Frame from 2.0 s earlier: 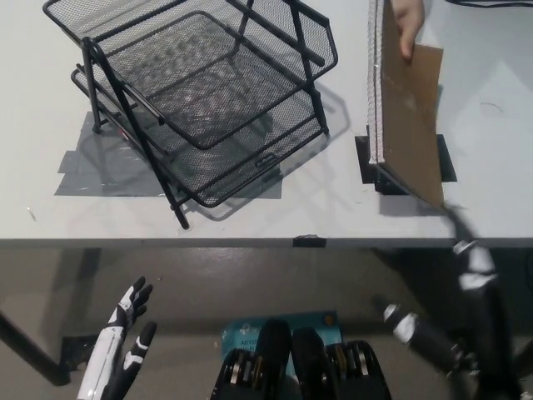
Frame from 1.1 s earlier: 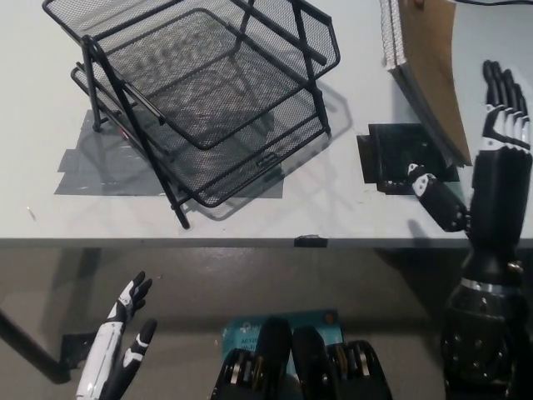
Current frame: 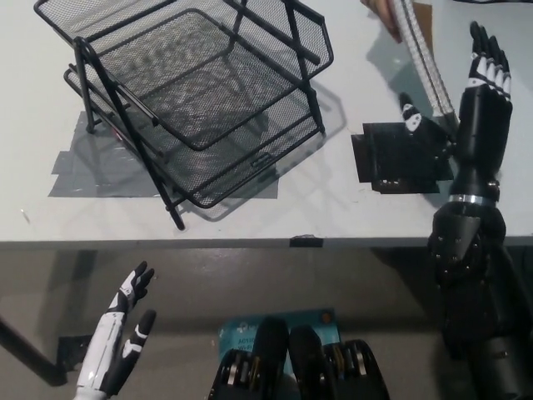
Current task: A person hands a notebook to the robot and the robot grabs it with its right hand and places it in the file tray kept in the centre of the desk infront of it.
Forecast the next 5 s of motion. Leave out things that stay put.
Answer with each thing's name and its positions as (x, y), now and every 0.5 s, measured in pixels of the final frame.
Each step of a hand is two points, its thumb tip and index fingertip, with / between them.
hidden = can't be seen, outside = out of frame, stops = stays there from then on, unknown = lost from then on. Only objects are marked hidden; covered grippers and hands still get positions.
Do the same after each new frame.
brown spiral notebook: (431, 71) (441, 72) (475, 63) hidden hidden (317, 30) (298, 60) (273, 73) (257, 65) (254, 41) (263, 30)
left robot hand: (152, 312)/(145, 262) (154, 312)/(146, 263) (153, 313)/(147, 262) (152, 313)/(148, 264) (152, 314)/(150, 264) (152, 313)/(154, 263) (156, 315)/(157, 265) (158, 316)/(160, 266) stops
right robot hand: (403, 94)/(474, 23) (438, 105)/(463, 103) (463, 81)/(496, 83) outside outside (372, 70)/(360, 41) (340, 86)/(327, 58) (320, 102)/(311, 94) (300, 93)/(293, 88) (298, 71)/(290, 60) (305, 61)/(301, 45)
human hand: (414, 17)/(399, 41) (419, 23)/(402, 36) (432, 17)/(420, 30) outside outside outside outside outside outside outside outside

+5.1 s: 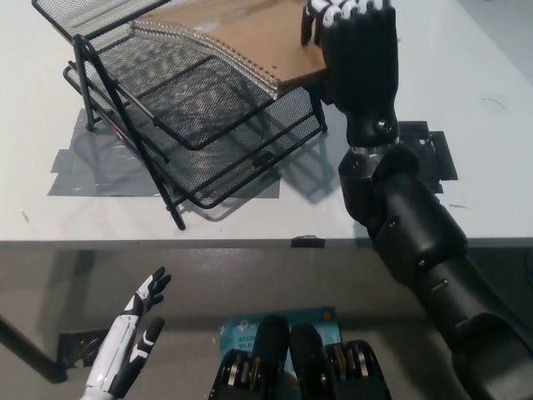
brown spiral notebook: (265, 28) (239, 59) (206, 60) (200, 45) (199, 31) (201, 43) (199, 40) (204, 40) (208, 42) stops
left robot hand: (161, 318)/(163, 267) (161, 317)/(164, 266) (163, 315)/(165, 264) (166, 317)/(169, 265) (170, 317)/(172, 266) (172, 317)/(174, 265) (172, 316)/(174, 266) (172, 316)/(174, 266) (172, 311)/(175, 262) stops
right robot hand: (306, 60)/(304, 43) (277, 93)/(274, 85) (242, 93)/(235, 89) (229, 77)/(216, 59) (229, 62)/(226, 51) (231, 76)/(227, 63) (230, 74)/(214, 10) (271, 75)/(266, 0) (324, 77)/(329, 0) (369, 114)/(379, 18) (378, 247)/(398, 120)

